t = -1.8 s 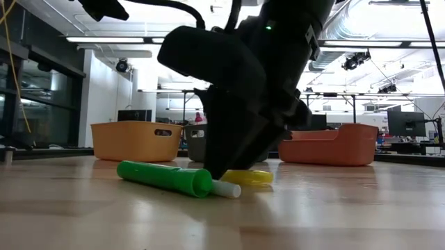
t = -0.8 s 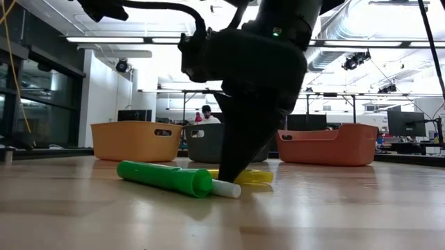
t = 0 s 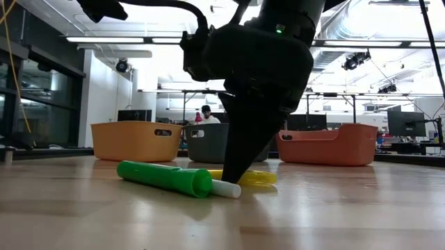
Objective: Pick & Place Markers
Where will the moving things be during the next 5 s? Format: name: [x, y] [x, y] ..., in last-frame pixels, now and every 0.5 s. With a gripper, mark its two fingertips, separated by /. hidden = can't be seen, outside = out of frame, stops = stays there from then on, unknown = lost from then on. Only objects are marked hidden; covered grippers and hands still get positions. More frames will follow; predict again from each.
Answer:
yellow highlighter: [241, 176] [224, 140] [213, 60] [218, 6] hidden hidden hidden hidden hidden hidden hidden
robot's left gripper: [127, 16]/[124, 10] [129, 14]/[125, 8] outside outside outside outside outside outside outside outside outside
robot's right gripper: [253, 218]/[254, 216] [223, 147]/[224, 147] [209, 61]/[211, 61] outside outside outside outside outside outside outside outside

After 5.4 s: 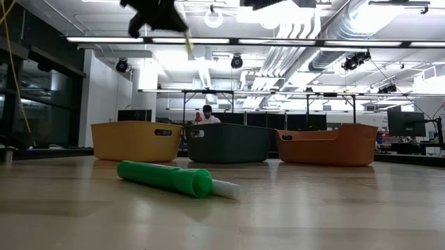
yellow highlighter: [188, 40] [152, 97] hidden hidden hidden hidden hidden hidden hidden hidden hidden
robot's left gripper: [187, 27]/[189, 26] [157, 89]/[158, 88] [144, 127]/[146, 126] [143, 136]/[147, 135] [143, 133]/[149, 132] [163, 75]/[168, 73] [142, 22]/[143, 17] outside outside stops
robot's right gripper: [244, 4]/[252, 9] [254, 19]/[261, 23] [254, 19]/[260, 23] [253, 18]/[260, 23] [253, 17]/[258, 22] [253, 18]/[258, 25] outside/[255, 0] outside [150, 57]/[175, 93] [132, 119]/[161, 137] [138, 149]/[168, 161]

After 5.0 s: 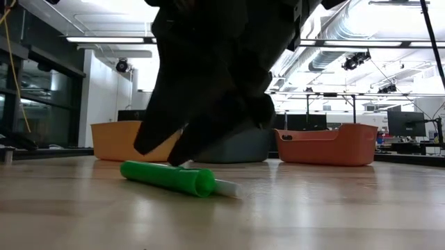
green highlighter: [168, 178] [156, 179] [164, 176] [171, 166] [179, 146] [187, 125] [217, 89] [243, 96] [240, 107] [239, 119] [240, 125]
blue and white Expo marker: [197, 180] [222, 177] [236, 173] [249, 169] [263, 167] [277, 165] [292, 163] [307, 163] [314, 162] stops
robot's right gripper: [138, 149]/[168, 161] [144, 178]/[174, 185] [170, 189]/[186, 184] [199, 197]/[204, 192] [197, 197]/[202, 194] [199, 141]/[203, 141] [225, 83]/[228, 84] [263, 96]/[262, 95] [253, 102]/[251, 101] [248, 118]/[246, 116] [248, 125]/[245, 124]

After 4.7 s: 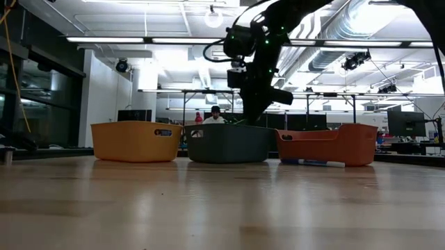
robot's right gripper: [248, 123]/[246, 122] [248, 126]/[244, 124] [256, 123]/[256, 120] [264, 125]/[269, 125] [292, 151]/[297, 149] [303, 154]/[303, 154] [309, 150]/[309, 150] [313, 148]/[313, 148] [318, 145]/[318, 145] [315, 151]/[315, 151] [305, 154]/[309, 151]

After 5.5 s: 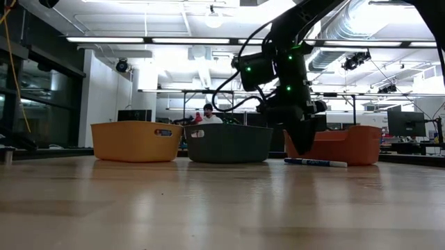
blue and white Expo marker: [316, 162] [316, 162] [316, 162] [315, 163] [312, 164] [304, 164] [304, 164] [308, 151] [311, 135] [314, 149] [317, 164]
robot's right gripper: [304, 154]/[309, 151] [305, 154]/[310, 150] [304, 154]/[309, 151] [318, 171]/[322, 168] [318, 173]/[323, 171] [315, 174]/[321, 172] [326, 182]/[327, 181] [332, 162]/[333, 162] [332, 116]/[333, 116] [341, 87]/[342, 88] [327, 91]/[327, 91]

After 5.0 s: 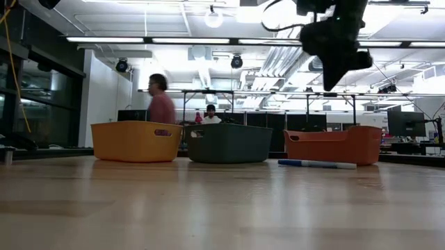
blue and white Expo marker: [317, 164] [313, 167] [311, 171] [317, 175] [317, 175] [317, 175] [317, 175] [317, 176] [313, 147] [307, 112] [318, 100]
robot's right gripper: [327, 91]/[327, 91] [327, 127]/[328, 130] [325, 136]/[323, 142] [356, 198]/[343, 192] [370, 208]/[352, 199] [367, 207]/[354, 201] [361, 205]/[360, 204] [355, 201]/[353, 200] [328, 173]/[328, 173] [325, 120]/[325, 120] [341, 110]/[341, 110]

